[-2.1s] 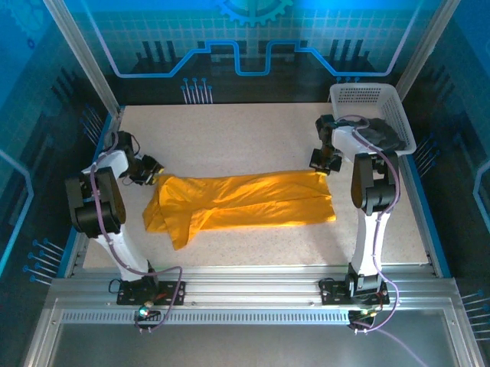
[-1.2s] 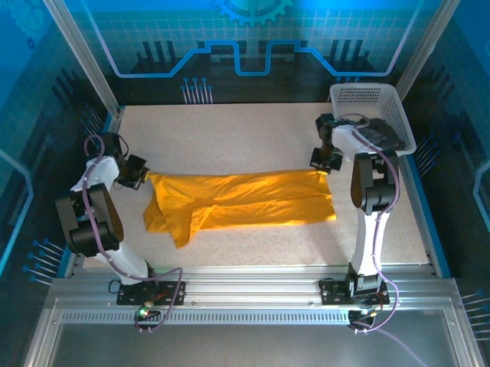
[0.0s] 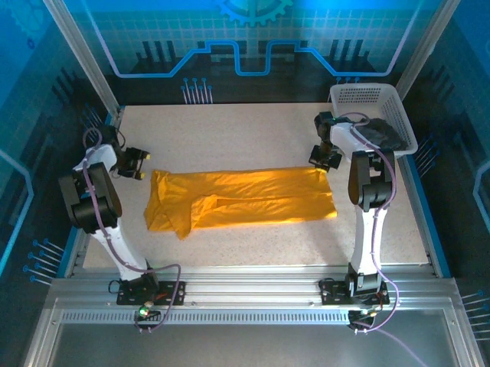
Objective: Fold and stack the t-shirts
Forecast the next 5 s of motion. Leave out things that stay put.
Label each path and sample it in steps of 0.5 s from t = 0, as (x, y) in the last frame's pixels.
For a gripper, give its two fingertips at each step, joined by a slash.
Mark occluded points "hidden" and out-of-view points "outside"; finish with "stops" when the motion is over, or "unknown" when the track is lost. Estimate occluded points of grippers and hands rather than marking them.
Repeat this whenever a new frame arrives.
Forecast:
robot's left gripper: (144, 172)/(148, 160) (156, 178)/(157, 176) (144, 175)/(144, 175) (139, 174)/(143, 164) (190, 188)/(197, 181) (190, 201)/(202, 193) (204, 204)/(212, 200) (209, 214)/(218, 210) (166, 206)/(172, 198) (164, 208)/(170, 202) (165, 202)/(166, 202)
robot's right gripper: (322, 171)/(322, 171) (322, 170)/(322, 170) (321, 170)/(321, 171) (317, 163)/(325, 166) (305, 168)/(313, 170) (294, 181)/(303, 183) stops

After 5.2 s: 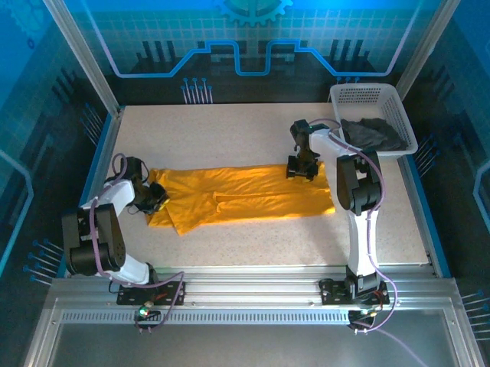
orange t-shirt: (234, 194) (235, 194) (236, 194) (237, 193) (237, 193) (247, 186) (257, 179) (260, 178) stops
robot's left gripper: (165, 203)/(166, 201) (166, 203)/(167, 202) (162, 193)/(162, 193) (159, 189)/(159, 188) (155, 187)/(159, 182) (183, 207)/(185, 204) (202, 158)/(204, 154) (248, 128)/(251, 123) (237, 128)/(243, 118) (231, 248)/(242, 240) (244, 249)/(245, 249)
robot's right gripper: (291, 180)/(302, 181) (291, 179)/(302, 181) (291, 179)/(302, 181) (291, 179)/(302, 181) (292, 172)/(302, 173) (303, 179)/(311, 180) (308, 204)/(317, 205) (273, 221)/(283, 222) (293, 206)/(306, 210) (296, 240)/(308, 242) (300, 244)/(300, 244)

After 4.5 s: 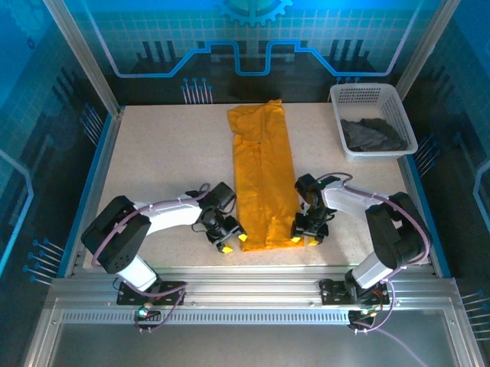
orange t-shirt: (265, 178) (264, 177) (262, 176) (262, 165) (262, 154) (262, 154) (261, 156) (261, 162) (260, 168) (261, 169) (263, 164)
robot's left gripper: (232, 248)/(243, 240) (244, 249)/(245, 249) (242, 250)/(242, 250) (239, 190)/(240, 189) (235, 155)/(237, 151) (233, 196)/(239, 188) (236, 206)/(239, 201) (234, 196)/(234, 195) (226, 221)/(226, 221) (228, 164)/(229, 164) (232, 141)/(238, 131)
robot's right gripper: (296, 240)/(308, 243) (300, 244)/(300, 244) (298, 244)/(298, 244) (291, 192)/(291, 192) (280, 151)/(286, 154) (291, 175)/(303, 182) (288, 191)/(296, 196) (290, 193)/(290, 193) (290, 221)/(290, 221) (288, 172)/(289, 172) (284, 129)/(293, 138)

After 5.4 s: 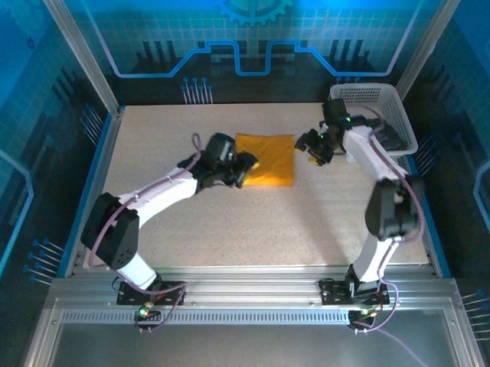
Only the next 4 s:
orange t-shirt: (264, 160) (242, 152) (220, 143) (198, 135) (162, 125) stops
robot's left gripper: (248, 176)/(255, 164) (277, 194)/(283, 180) (275, 175)/(275, 175) (204, 156)/(204, 155) (167, 140)/(167, 140) (181, 139)/(181, 133) (172, 126)/(176, 102) (138, 181)/(163, 163) (142, 197)/(169, 190)
robot's right gripper: (297, 151)/(308, 160) (310, 181)/(321, 191) (312, 185)/(323, 194) (309, 186)/(320, 195) (302, 182)/(313, 191) (295, 178)/(306, 186) (292, 145)/(309, 156) (324, 153)/(349, 165) (329, 182)/(357, 184)

